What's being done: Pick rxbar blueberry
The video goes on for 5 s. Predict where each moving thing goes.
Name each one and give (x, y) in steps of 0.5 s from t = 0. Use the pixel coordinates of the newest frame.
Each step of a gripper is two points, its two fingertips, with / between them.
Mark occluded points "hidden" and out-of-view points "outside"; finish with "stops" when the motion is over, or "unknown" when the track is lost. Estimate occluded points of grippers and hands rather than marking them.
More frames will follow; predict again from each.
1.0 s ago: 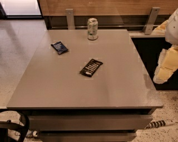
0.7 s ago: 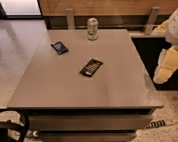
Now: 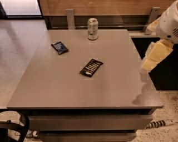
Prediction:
robot gripper: (143, 72)/(148, 28) (120, 66)/(139, 31) (100, 66)/(125, 36) (91, 56)/(122, 29) (88, 52)/(121, 27) (79, 50)/(111, 24) (72, 50)/(101, 27) (65, 50)/(92, 29) (56, 53)/(82, 35) (53, 53)/(78, 35) (50, 55)/(75, 37)

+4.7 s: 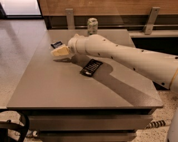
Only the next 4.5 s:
blue rxbar blueberry bar: (60, 48) (60, 48) (60, 48) (60, 48) (59, 47) (59, 47) (59, 47) (59, 45) (60, 40) (61, 32)
robot gripper: (52, 53)/(76, 35) (49, 56)/(74, 38) (47, 58)/(71, 41) (46, 57)/(70, 42) (49, 53)/(66, 43) (53, 49)/(62, 44) (53, 48)/(61, 44) (54, 47)/(61, 42) (56, 43)/(63, 37) (58, 36)/(65, 29)

